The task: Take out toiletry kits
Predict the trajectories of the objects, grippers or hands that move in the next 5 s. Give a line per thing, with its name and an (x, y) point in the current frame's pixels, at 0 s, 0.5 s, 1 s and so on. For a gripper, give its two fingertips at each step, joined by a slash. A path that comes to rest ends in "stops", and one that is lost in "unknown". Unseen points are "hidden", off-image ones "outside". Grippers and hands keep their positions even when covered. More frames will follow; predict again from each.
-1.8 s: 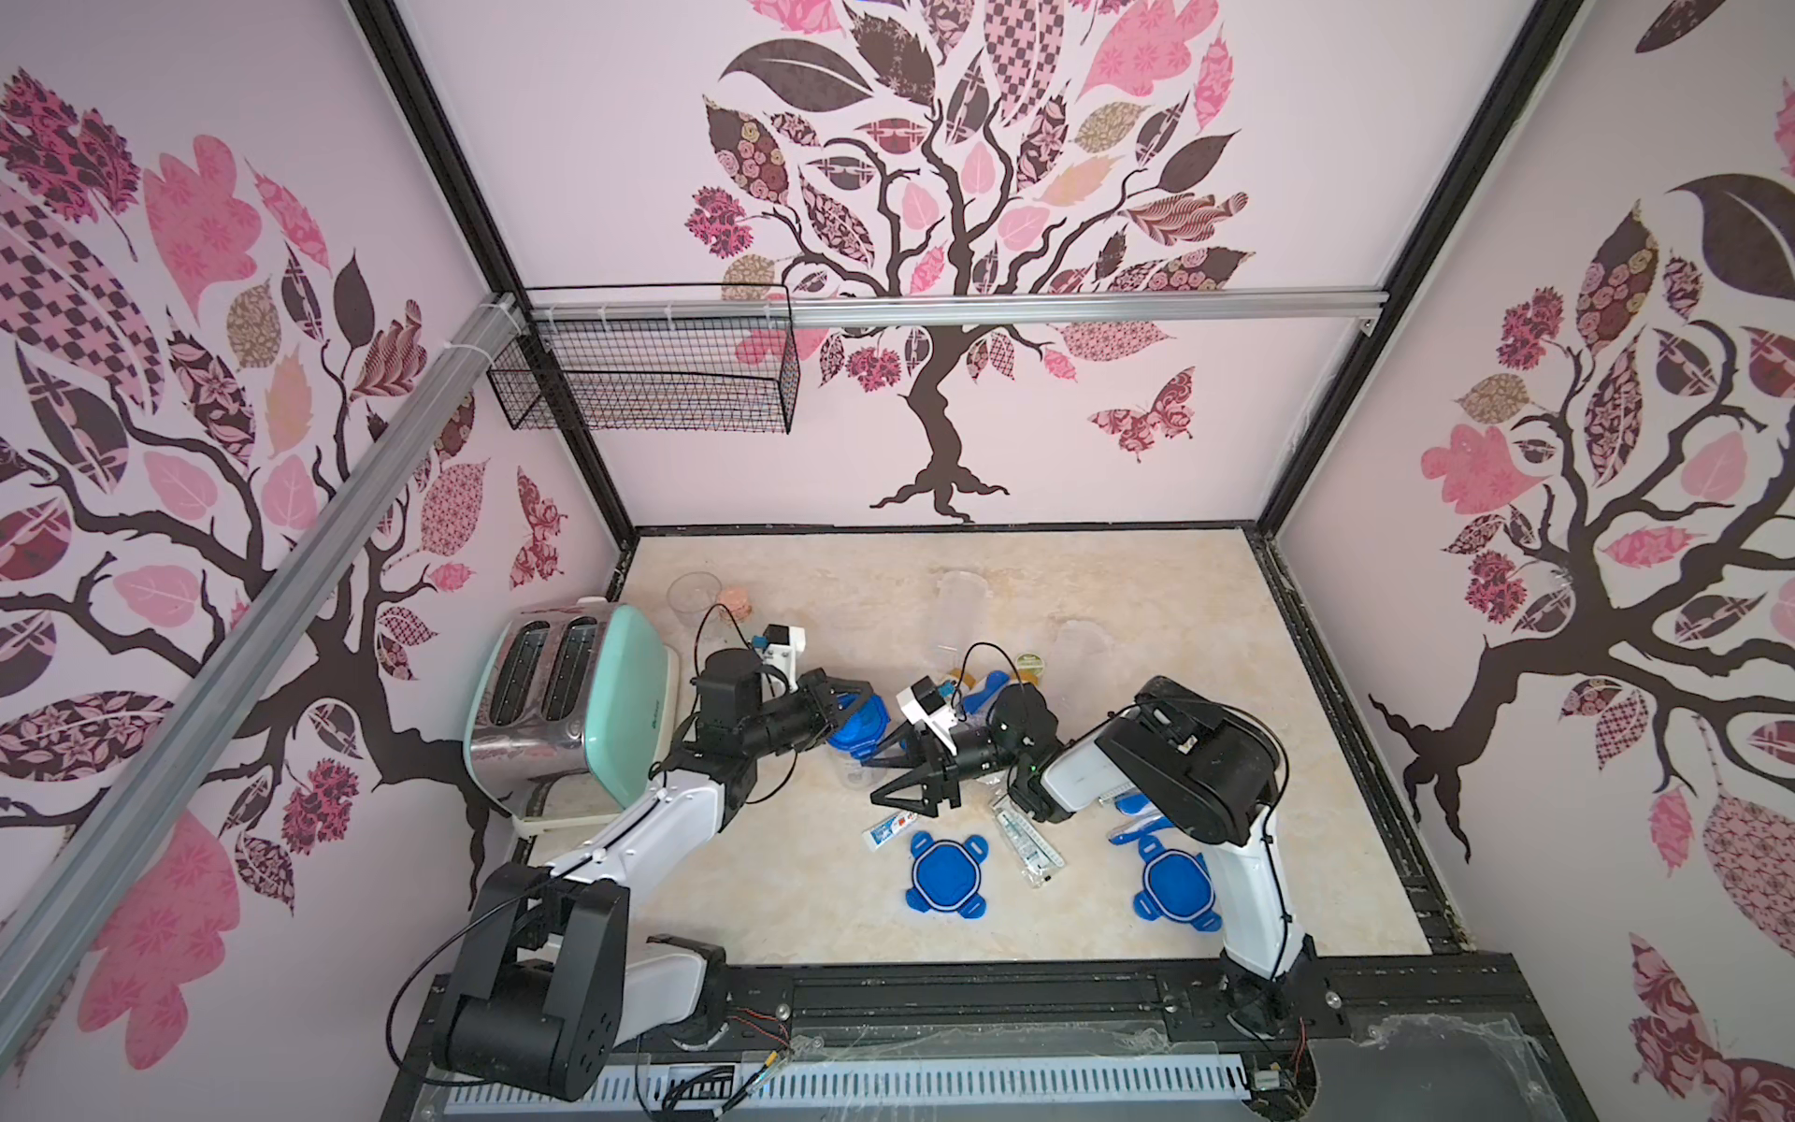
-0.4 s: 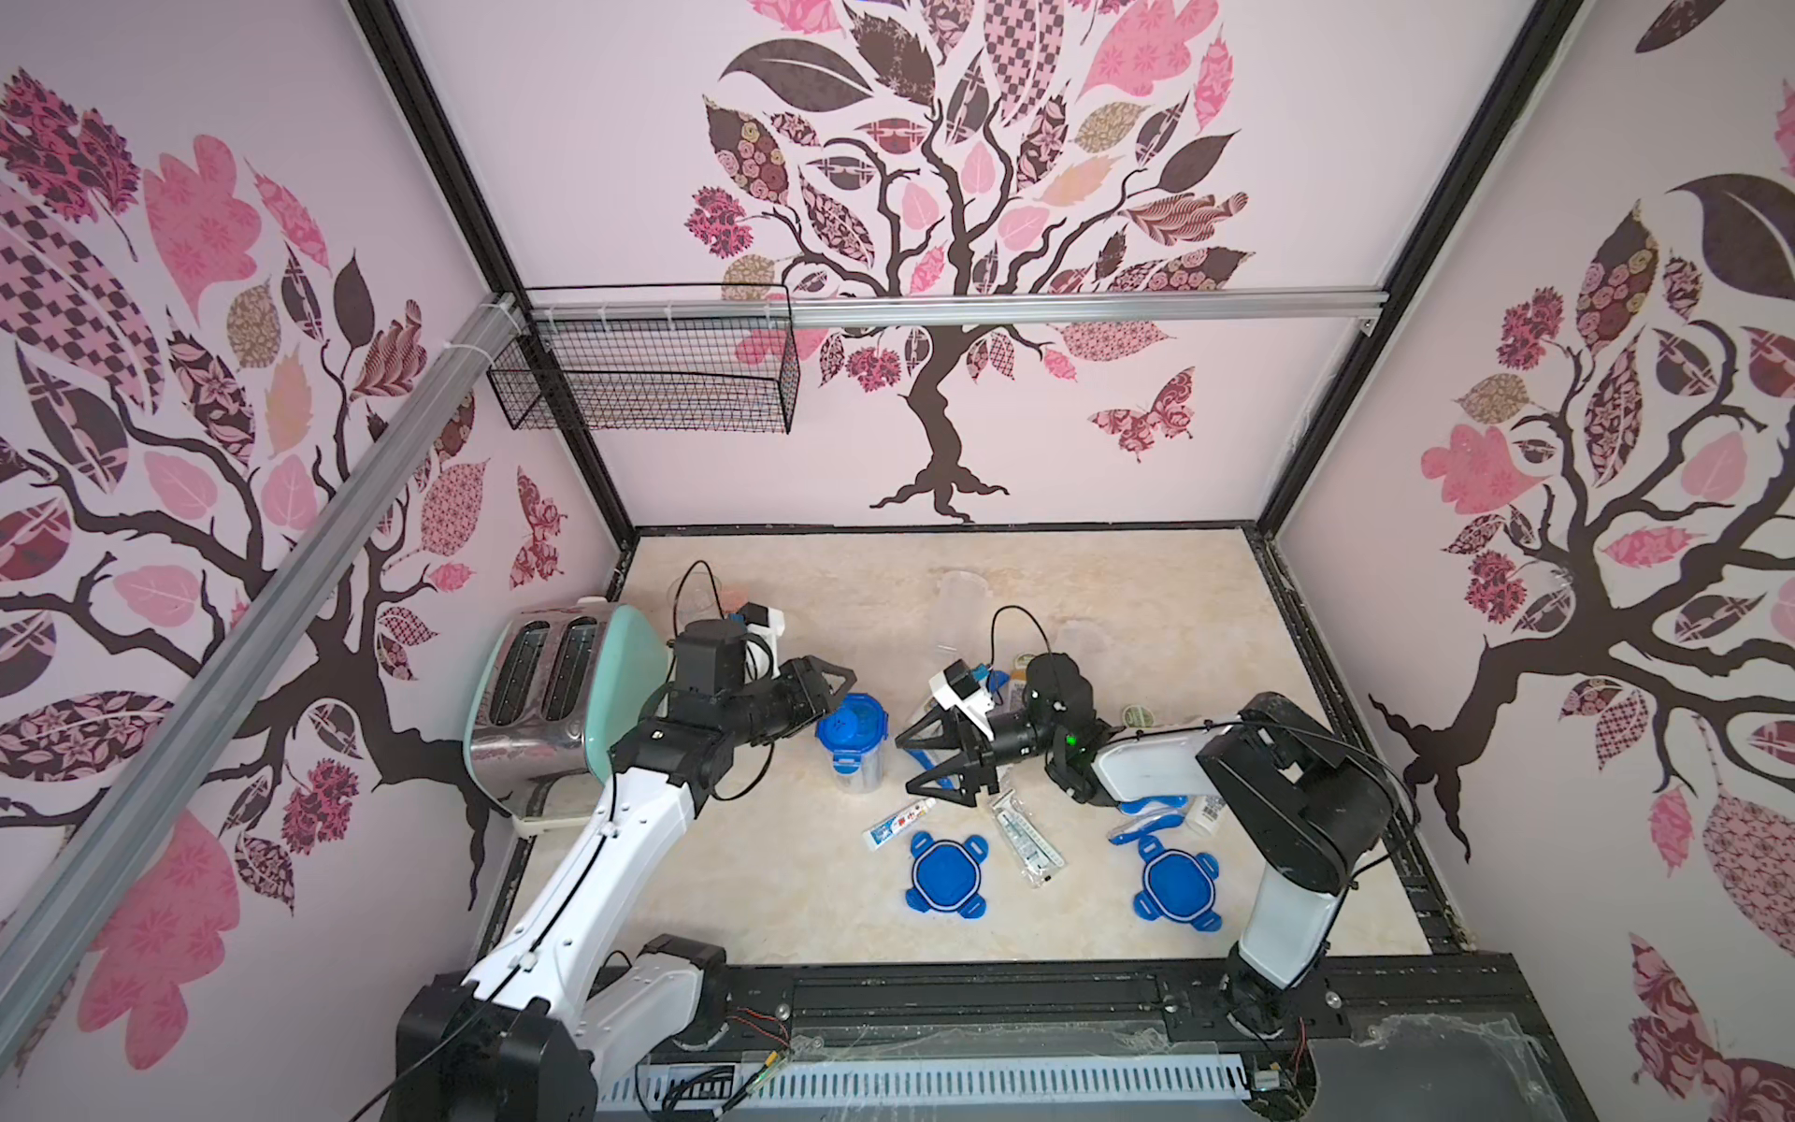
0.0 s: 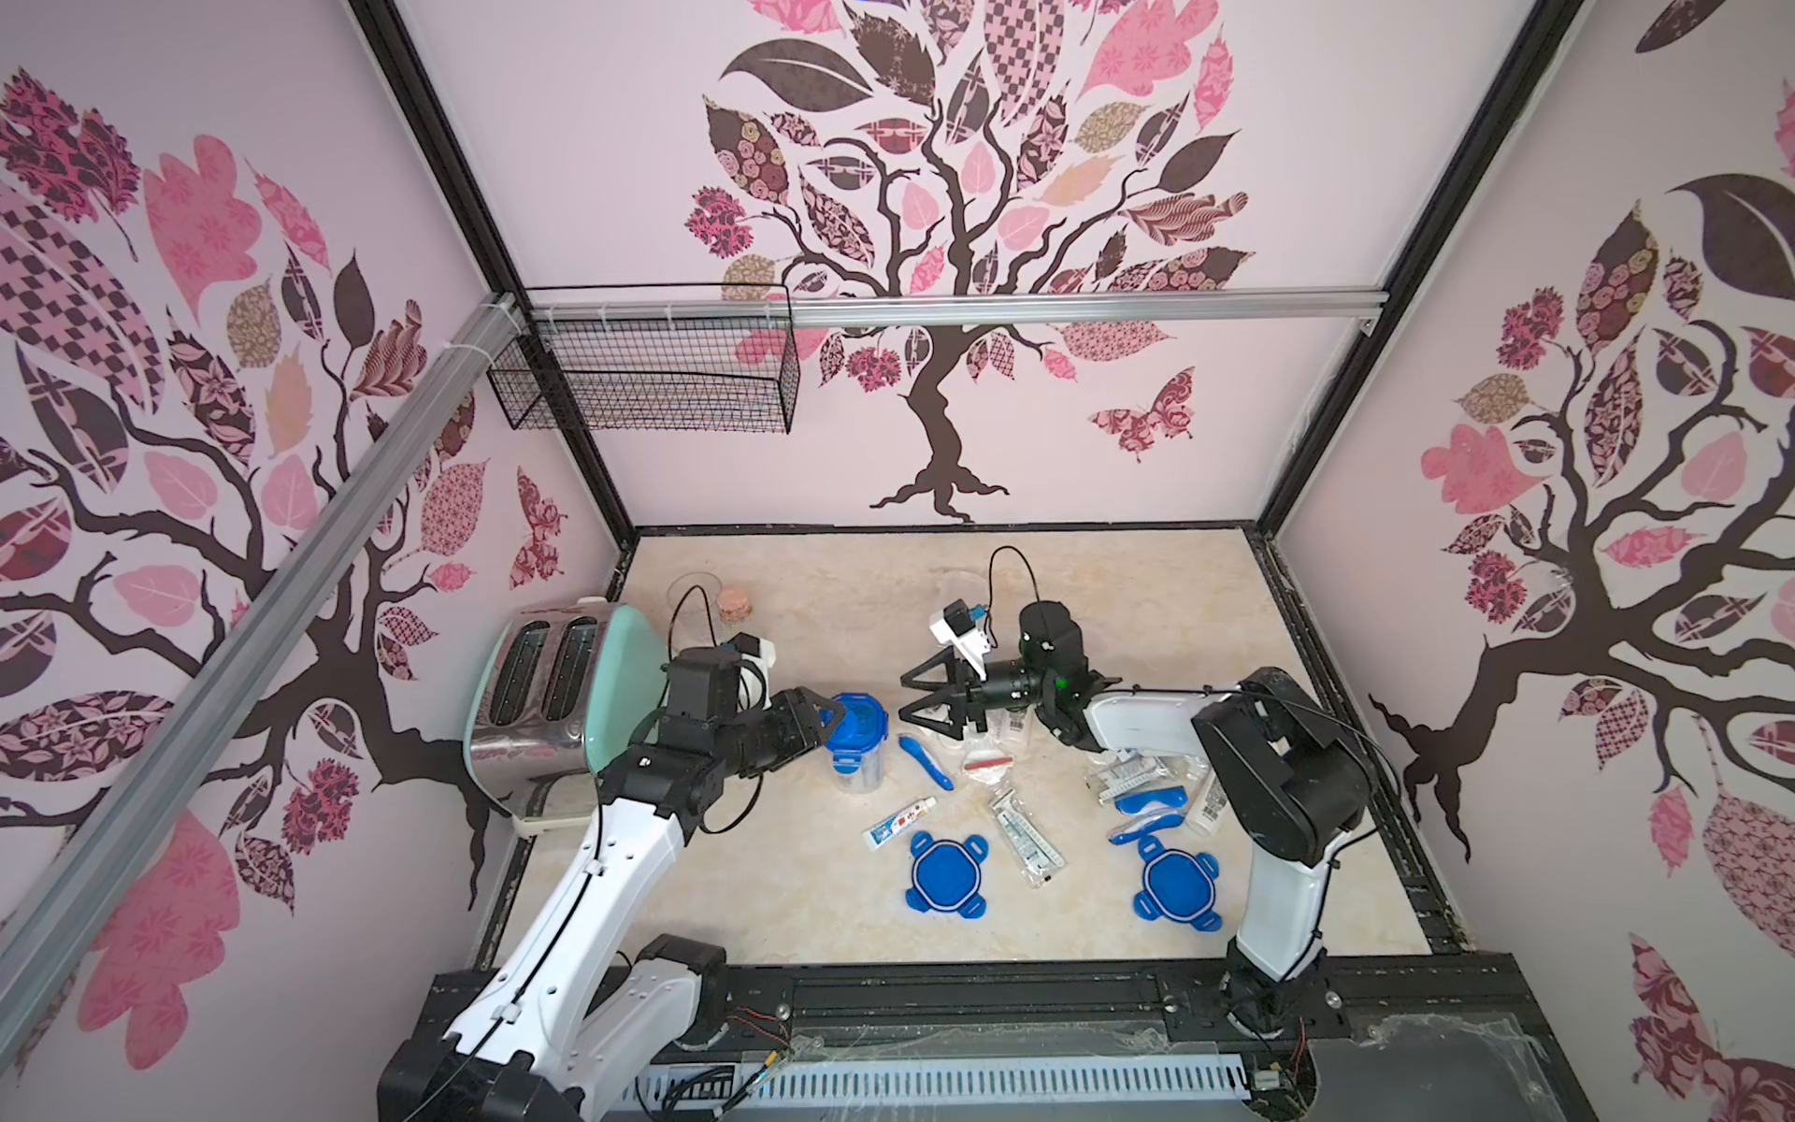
robot's left gripper: (818, 724)/(843, 710) (826, 723)/(850, 709) (834, 709)/(857, 696) (841, 708)/(863, 695) (841, 700)/(862, 688) (850, 696)/(867, 686) (870, 712)/(882, 703) stops
robot's right gripper: (898, 716)/(900, 684) (879, 767)/(879, 734) (878, 792)/(876, 756) (871, 819)/(867, 782) (878, 817)/(875, 775) (887, 808)/(887, 772) (885, 815)/(882, 787) (870, 805)/(870, 783) (867, 797)/(869, 776) stops

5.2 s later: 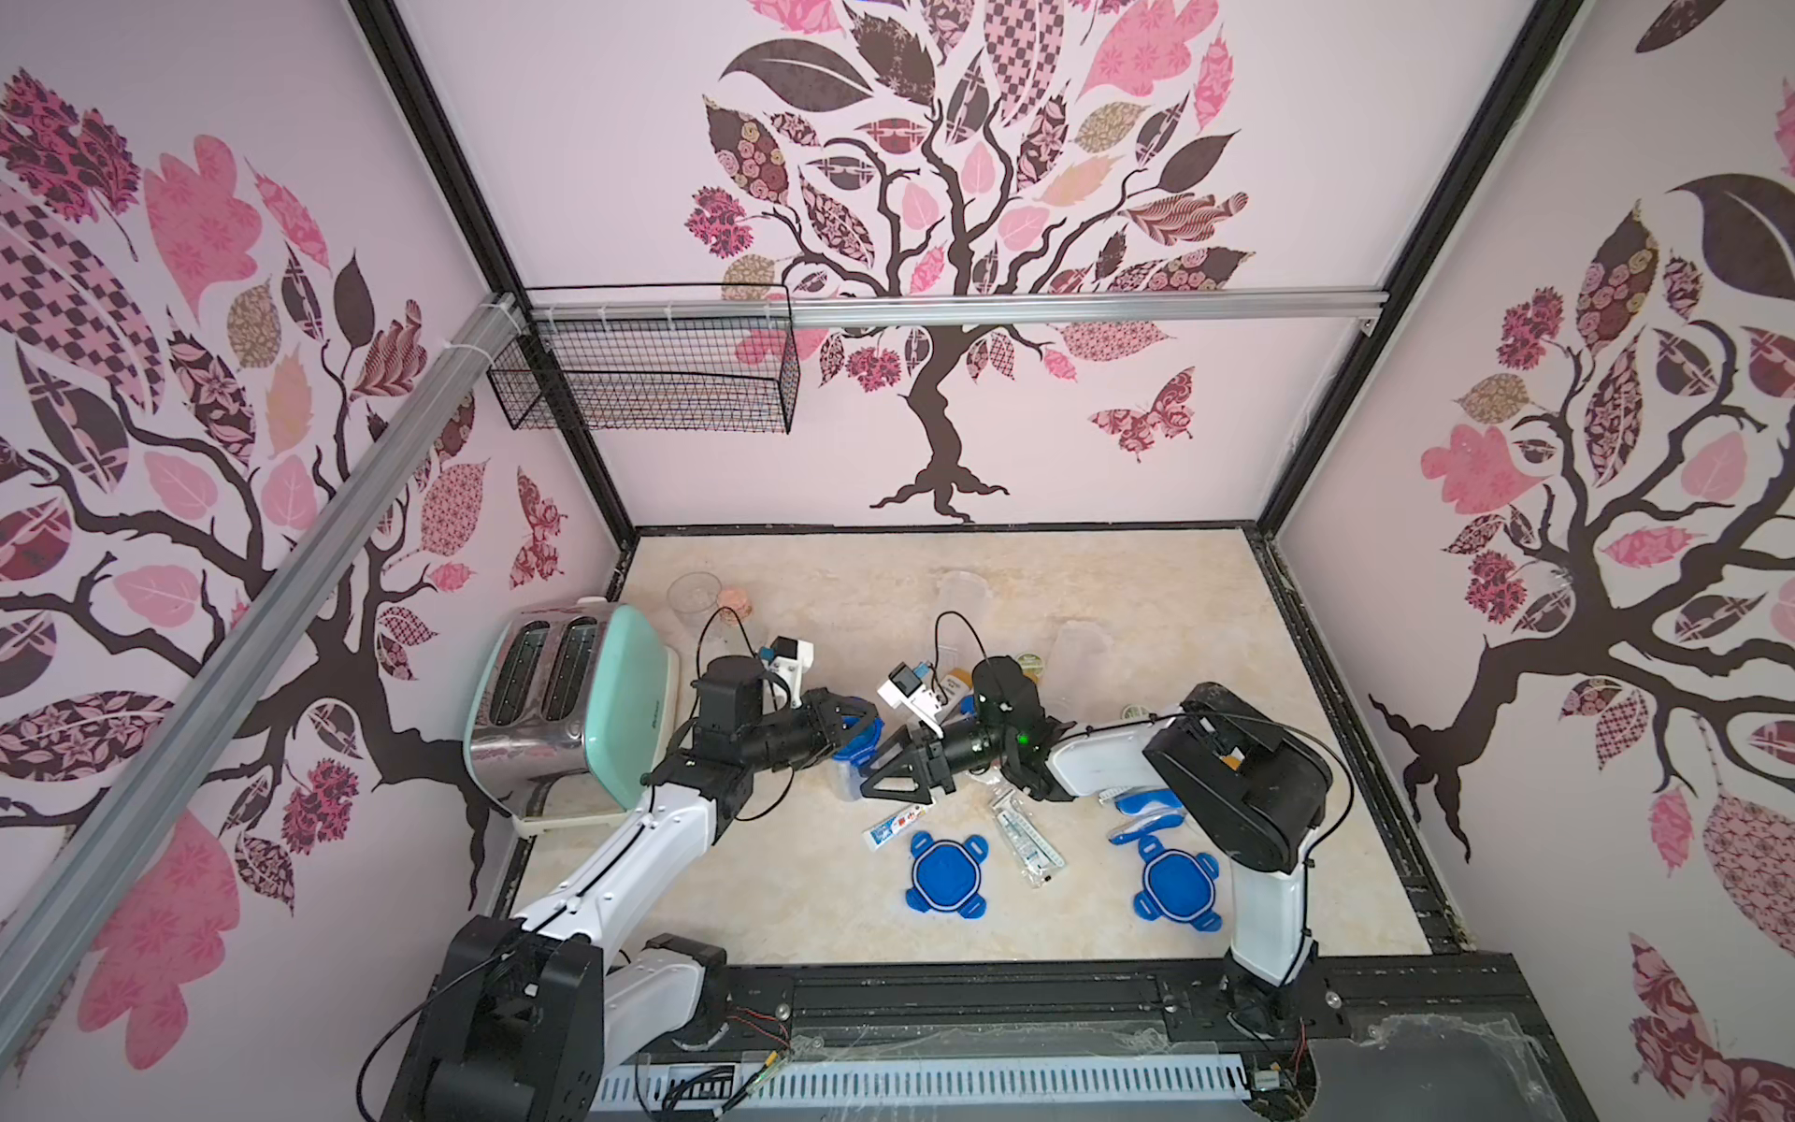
robot's left gripper: (873, 716)/(877, 713) (875, 718)/(878, 714) (875, 717)/(879, 714) (874, 714)/(879, 710) (865, 711)/(877, 702) (828, 732)/(847, 722) (822, 757)/(846, 743) (817, 746)/(842, 732) stops
robot's right gripper: (860, 793)/(858, 773) (866, 800)/(862, 772) (867, 809)/(857, 772) (881, 825)/(867, 780) (891, 821)/(874, 773) (881, 732)/(882, 698) (870, 743)/(875, 716) (863, 803)/(865, 772) (874, 785)/(875, 751) (857, 715)/(865, 694) (862, 737)/(870, 717)

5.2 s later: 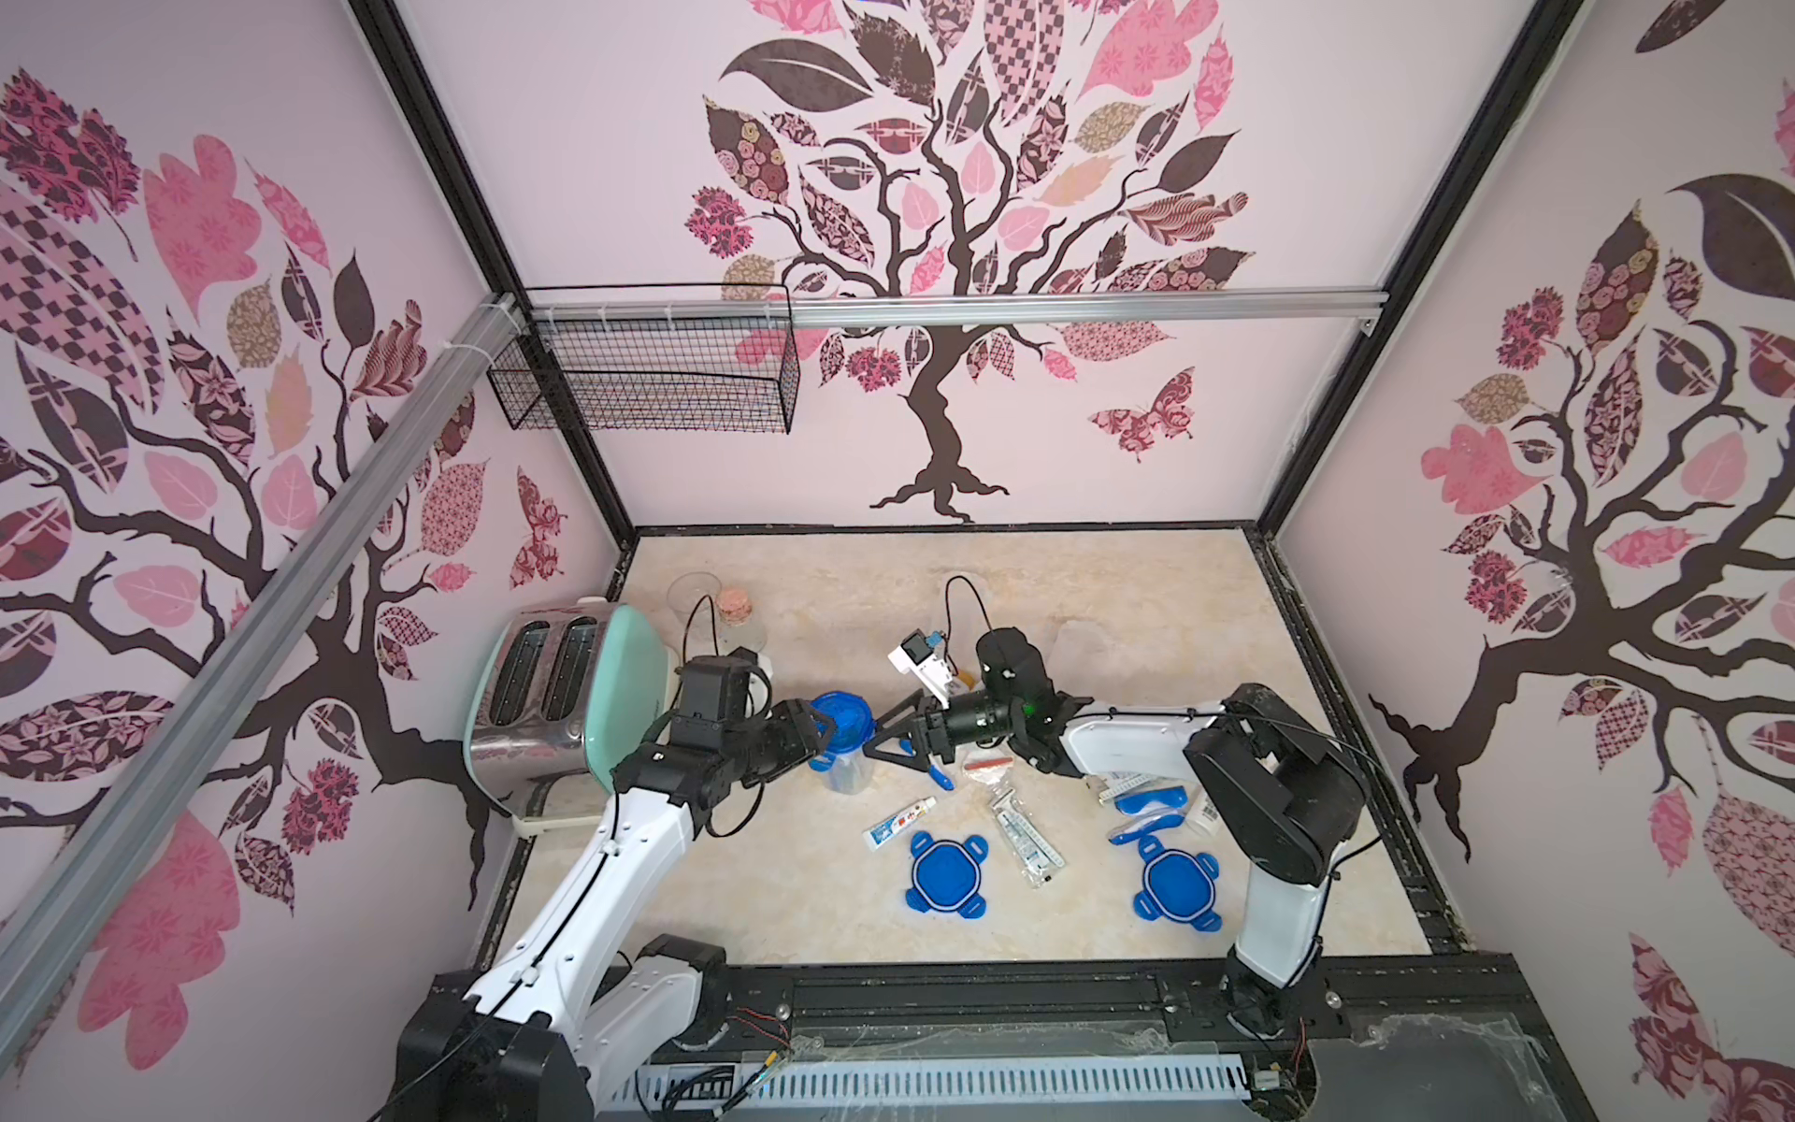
robot's left gripper: (809, 738)/(835, 724) (800, 734)/(827, 718) (801, 736)/(830, 719) (777, 732)/(817, 713) (836, 726)/(855, 716) (865, 737)/(876, 730) (861, 735)/(869, 729) stops
robot's right gripper: (862, 752)/(870, 732) (854, 782)/(859, 759) (849, 814)/(851, 789) (850, 810)/(854, 781) (856, 818)/(859, 790) (858, 822)/(860, 795) (856, 822)/(859, 795) (849, 822)/(854, 799) (845, 827)/(844, 800) (843, 835)/(831, 794) (856, 844)/(843, 796)

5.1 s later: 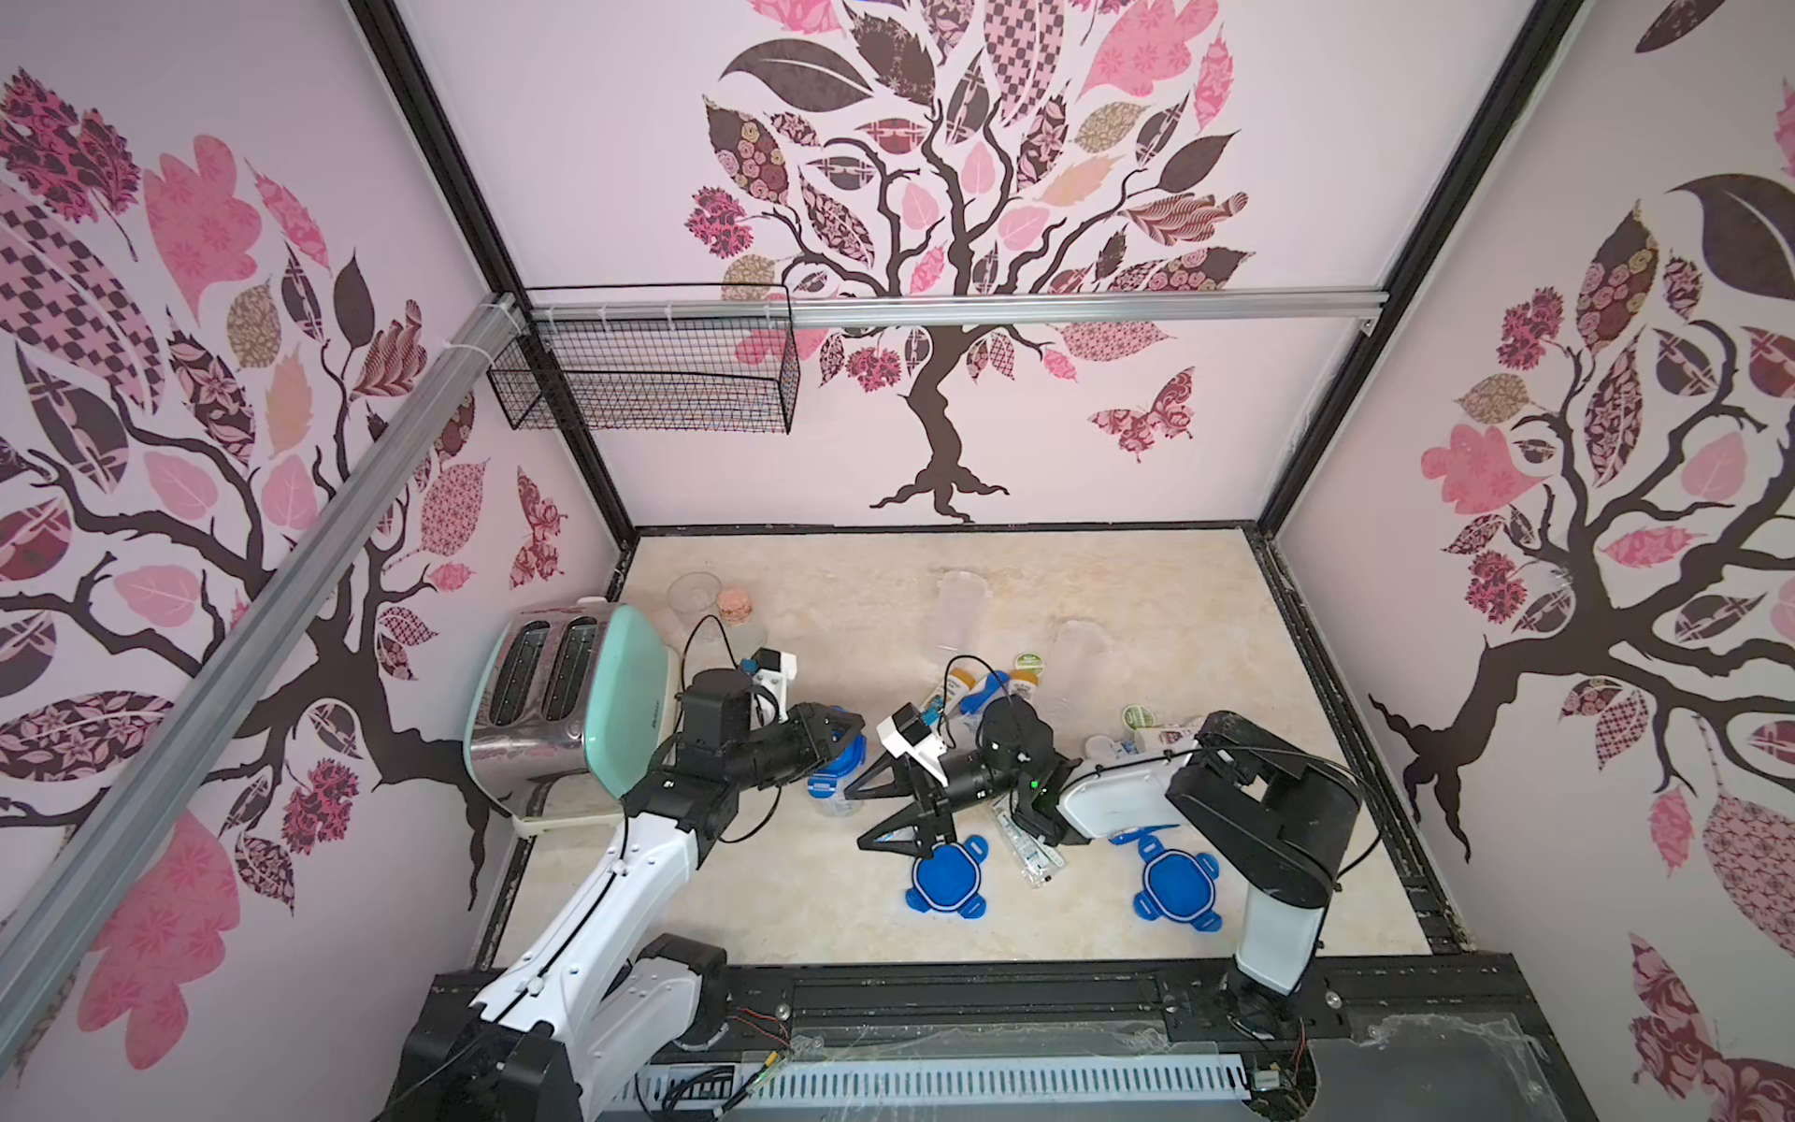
blue clip lid: (830, 749) (827, 746) (825, 746) (826, 746) (827, 746) (829, 744) (833, 743) (838, 743) (845, 744) (861, 756) (873, 798)
robot's left gripper: (852, 728)/(862, 721) (830, 697)/(851, 689) (717, 709)/(752, 682) (765, 757)/(785, 722) (783, 748)/(794, 721) (787, 736)/(792, 725) (788, 732)/(789, 729) (788, 731)/(788, 730) (810, 717)/(810, 716) (843, 725)/(844, 725) (856, 756)/(857, 755)
robot's right gripper: (859, 845)/(846, 798) (864, 847)/(858, 804) (873, 834)/(875, 790) (879, 839)/(882, 796) (877, 840)/(881, 800) (877, 843)/(881, 803) (877, 844)/(882, 805) (877, 844)/(882, 806) (876, 845)/(882, 808) (880, 842)/(888, 803) (933, 771)/(959, 753)

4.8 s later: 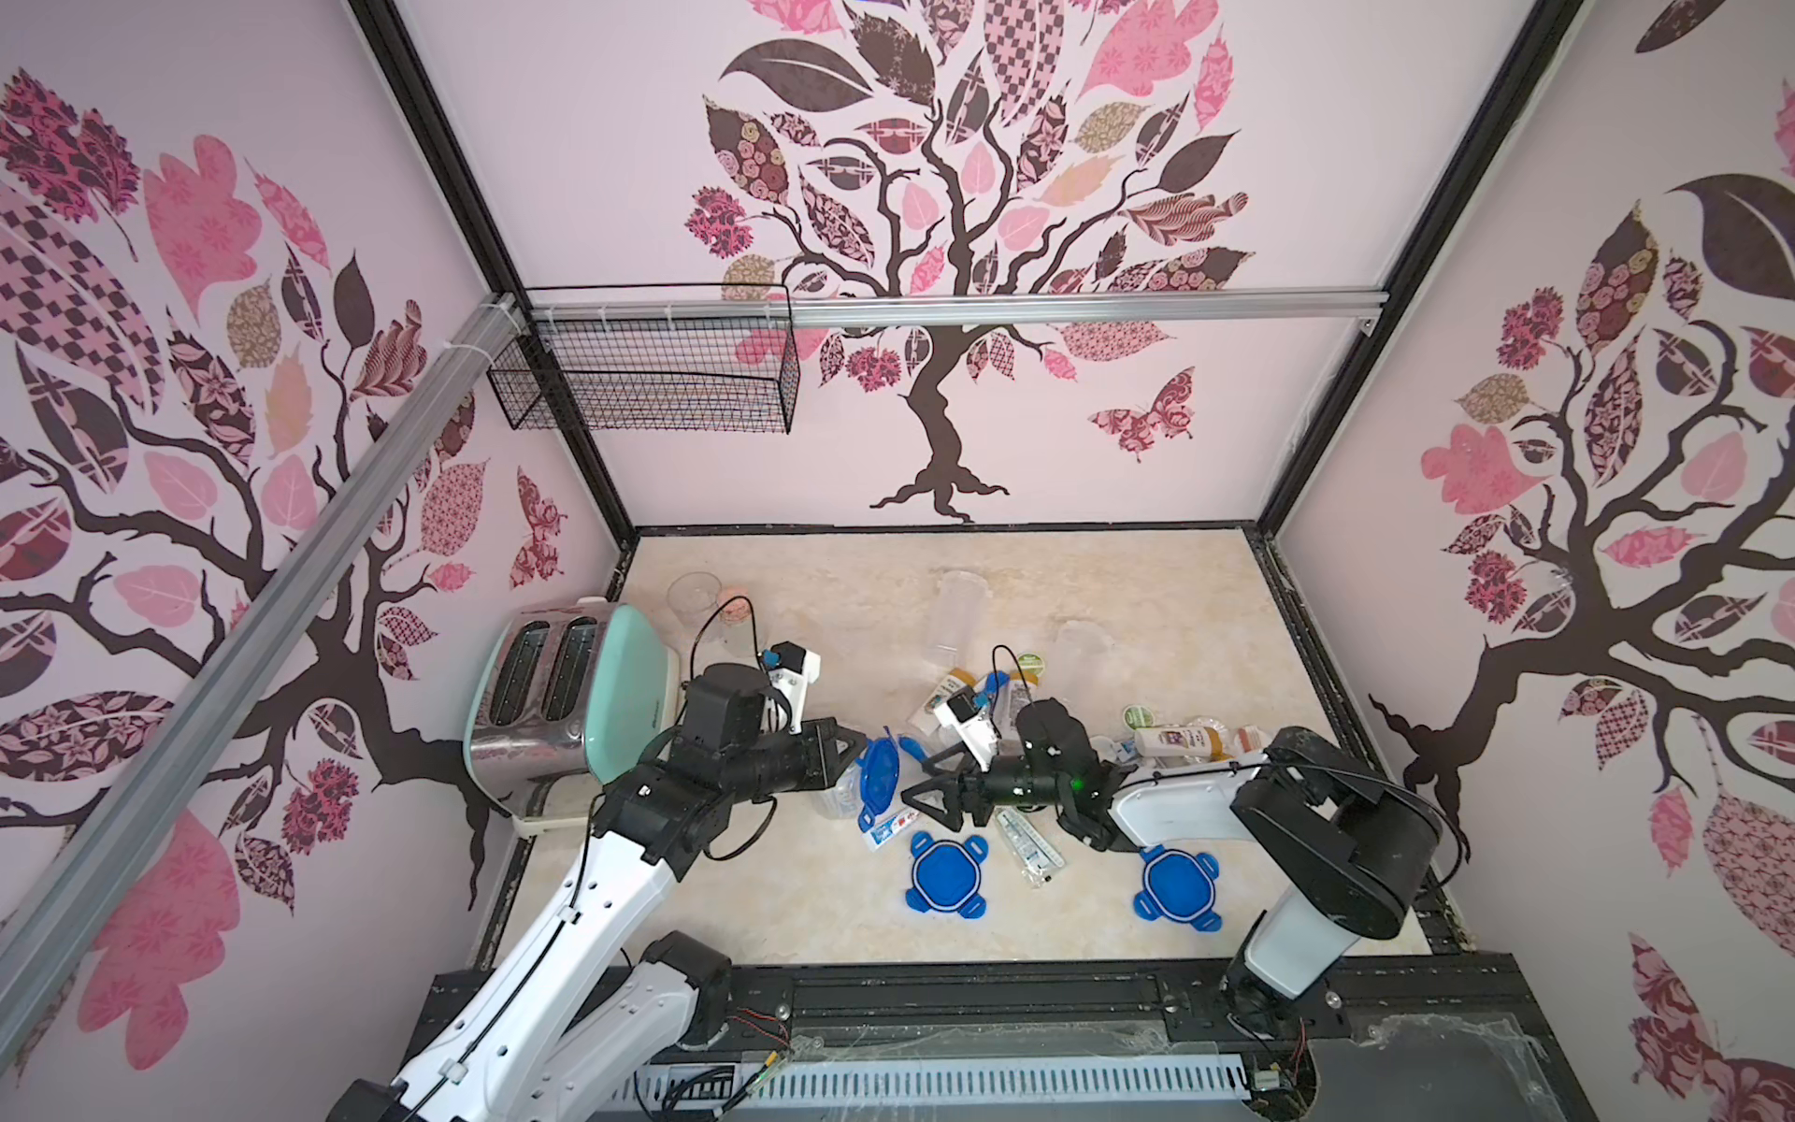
blue clip lid: (878, 777) (862, 838) (829, 872) (805, 896) stops
robot's left gripper: (862, 742)/(863, 742) (860, 803)/(861, 803) (841, 844)/(843, 844) (836, 856)/(842, 857) (854, 857)/(874, 860) (814, 768)/(842, 770) (758, 736)/(795, 740) (731, 732)/(773, 732) stops
robot's right gripper: (904, 794)/(925, 766) (938, 751)/(967, 734) (942, 747)/(972, 729) (942, 746)/(972, 728) (942, 746)/(972, 728) (937, 754)/(965, 733) (896, 811)/(917, 765) (850, 791)/(873, 737) (825, 798)/(842, 743) (812, 799)/(827, 749) (810, 792)/(825, 751)

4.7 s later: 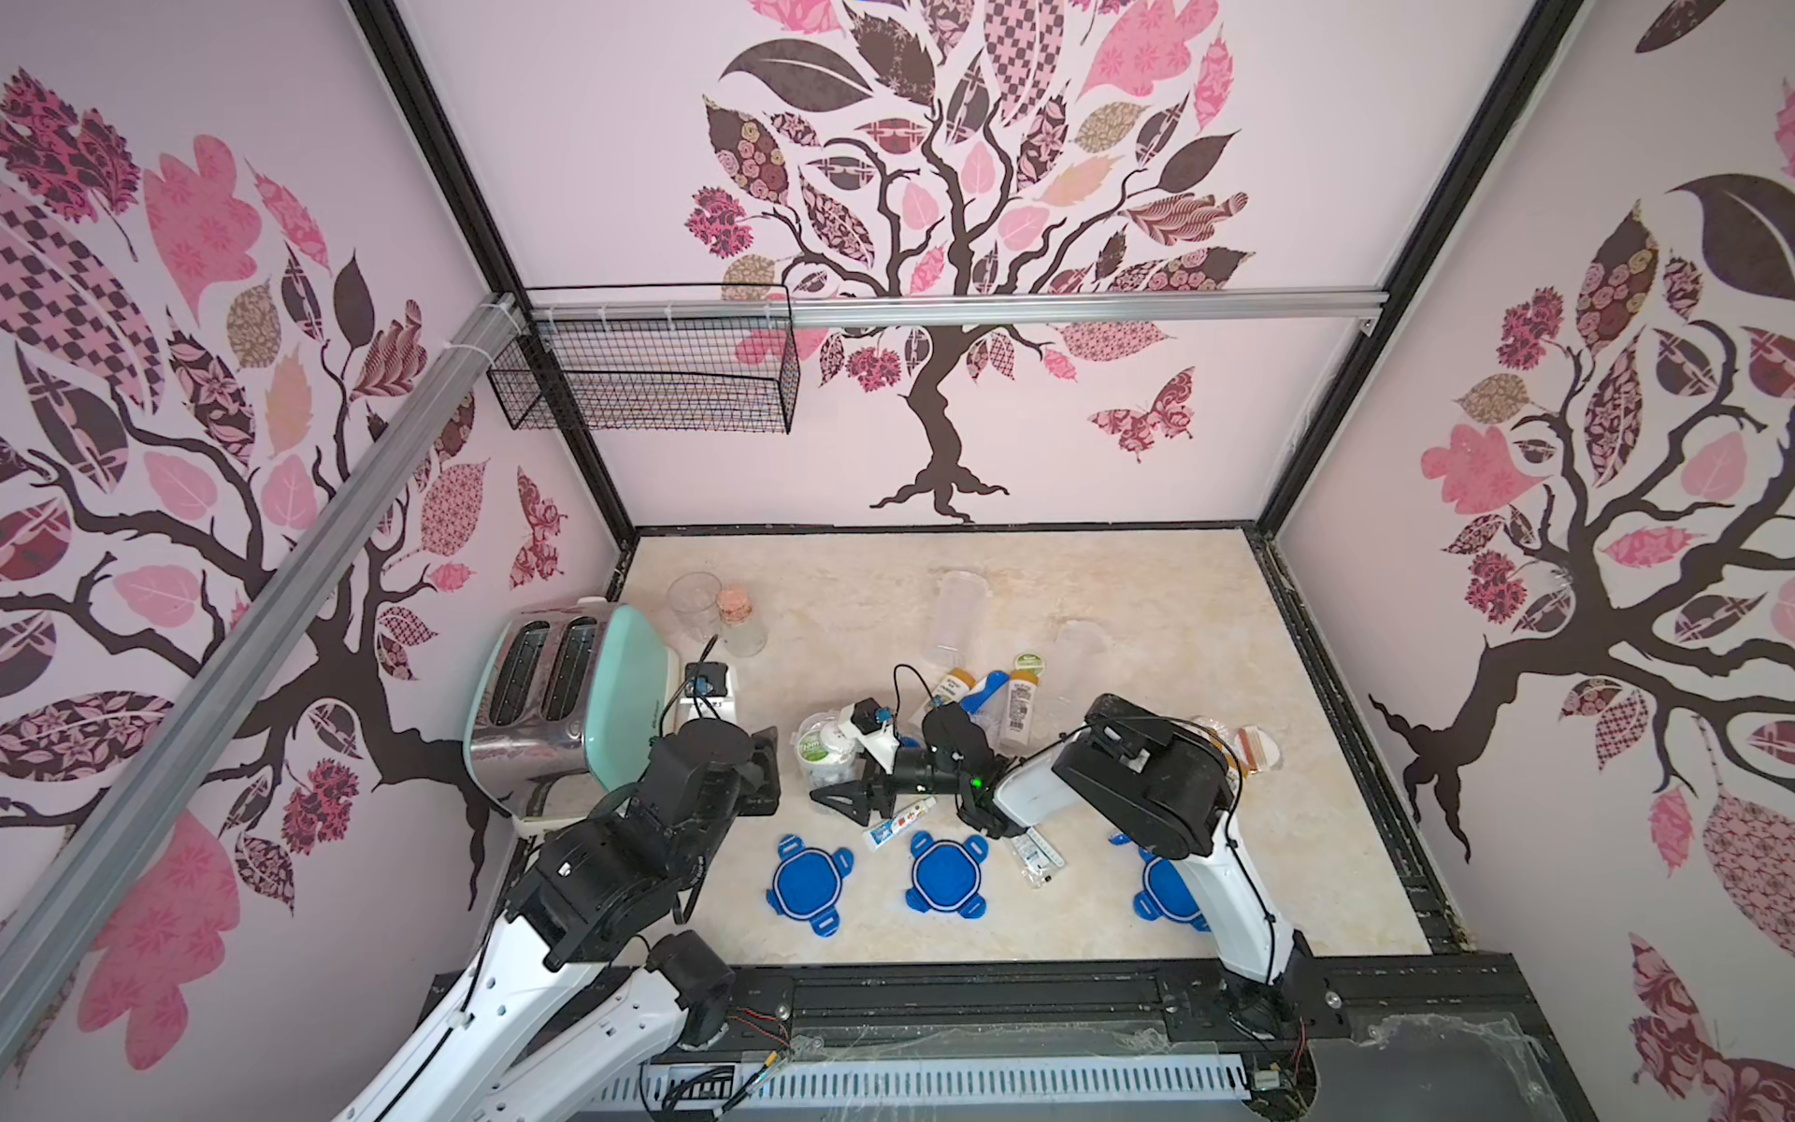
clear container with toiletries: (830, 769) (835, 767) (840, 763) (849, 756) (874, 763) (887, 833) (880, 849) (869, 850) (858, 852) (850, 848) (844, 843)
robot's left gripper: (734, 732)/(777, 732) (736, 733)/(780, 733) (739, 734)/(782, 733) (742, 734)/(781, 734) (764, 756)/(798, 754) (771, 765)/(803, 761) (774, 764)/(807, 761) (775, 764)/(807, 760) (776, 763)/(814, 759) (779, 789)/(823, 781) (783, 798)/(827, 789)
robot's right gripper: (810, 796)/(824, 749) (813, 794)/(827, 754) (822, 797)/(837, 759) (824, 778)/(840, 741) (851, 789)/(868, 759) (861, 850)/(881, 830) (852, 874)/(878, 857) (845, 873)/(873, 860) (835, 865)/(864, 861) (822, 854)/(851, 869) (814, 846)/(842, 870)

